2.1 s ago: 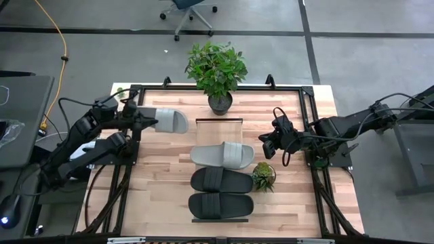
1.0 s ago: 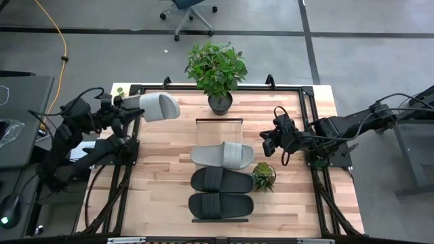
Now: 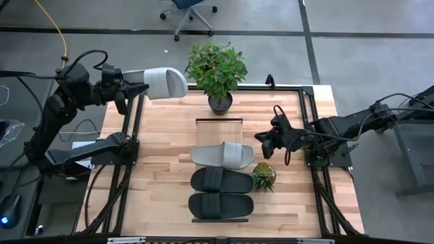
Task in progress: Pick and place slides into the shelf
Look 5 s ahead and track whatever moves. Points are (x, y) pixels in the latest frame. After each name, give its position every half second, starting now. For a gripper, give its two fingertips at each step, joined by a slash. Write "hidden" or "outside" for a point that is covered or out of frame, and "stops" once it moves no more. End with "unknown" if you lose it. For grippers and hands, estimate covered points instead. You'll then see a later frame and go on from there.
light grey slide sandal: (151, 84) (158, 82) (170, 85) (191, 94) (198, 98) (201, 99) (204, 101) (204, 100) (206, 99) (222, 98) (231, 115)
robot's left gripper: (149, 86)/(149, 86) (153, 79)/(153, 79) (170, 91)/(170, 91) (191, 100)/(191, 100) (198, 102)/(198, 102) (201, 104)/(201, 104) (202, 105)/(202, 105) (202, 106)/(202, 106) (201, 104)/(202, 110) (194, 103)/(195, 110) (184, 113)/(184, 120)
robot's right gripper: (255, 136)/(256, 136) (246, 129)/(247, 128) (242, 114)/(244, 111) (242, 118)/(242, 114) (237, 115)/(239, 109) (232, 113)/(234, 107) (233, 109)/(234, 106) (234, 107)/(234, 106) (235, 105)/(235, 105) (253, 103)/(253, 102) (259, 114)/(259, 113)

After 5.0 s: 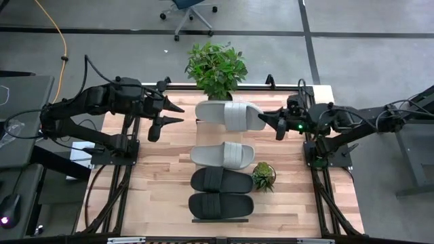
light grey slide sandal: (231, 115) (230, 123) (228, 122) (220, 127) (222, 127) (222, 127) (218, 127) (219, 129) stops
robot's left gripper: (184, 113)/(184, 120) (182, 113)/(181, 121) (179, 115)/(178, 122) (173, 118)/(172, 126) stops
robot's right gripper: (259, 114)/(259, 113) (256, 120)/(257, 120) (253, 116)/(253, 116) (245, 121)/(246, 121) stops

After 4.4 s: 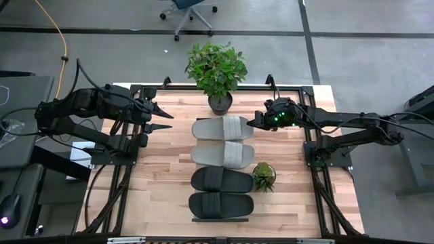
robot's left gripper: (173, 119)/(172, 127) (173, 119)/(172, 127) (173, 119)/(172, 127) (173, 119)/(172, 127) (173, 119)/(172, 127) (174, 120)/(173, 127) (174, 120)/(172, 127) (173, 119)/(172, 127) (158, 98)/(158, 106) (136, 100)/(136, 101) (145, 116)/(145, 116)
robot's right gripper: (247, 123)/(248, 123) (245, 124)/(246, 124) (246, 126)/(246, 126) (246, 129)/(246, 129) (246, 127)/(247, 127) (245, 125)/(247, 126) (247, 122)/(250, 123) (268, 111)/(268, 110) (288, 110)/(287, 108) (296, 108)/(296, 108) (294, 106)/(294, 106)

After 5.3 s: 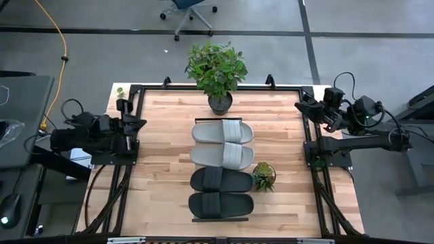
robot's left gripper: (148, 122)/(148, 122) (152, 127)/(152, 127) (159, 132)/(159, 132) (171, 142)/(171, 142) stops
robot's right gripper: (294, 105)/(294, 105) (288, 107)/(288, 107) (291, 104)/(291, 104) (319, 109)/(319, 109) (323, 120)/(323, 120) (325, 123)/(325, 123) (306, 118)/(306, 118) (294, 126)/(294, 126) (275, 133)/(275, 133) (273, 134)/(273, 134) (273, 127)/(273, 127)

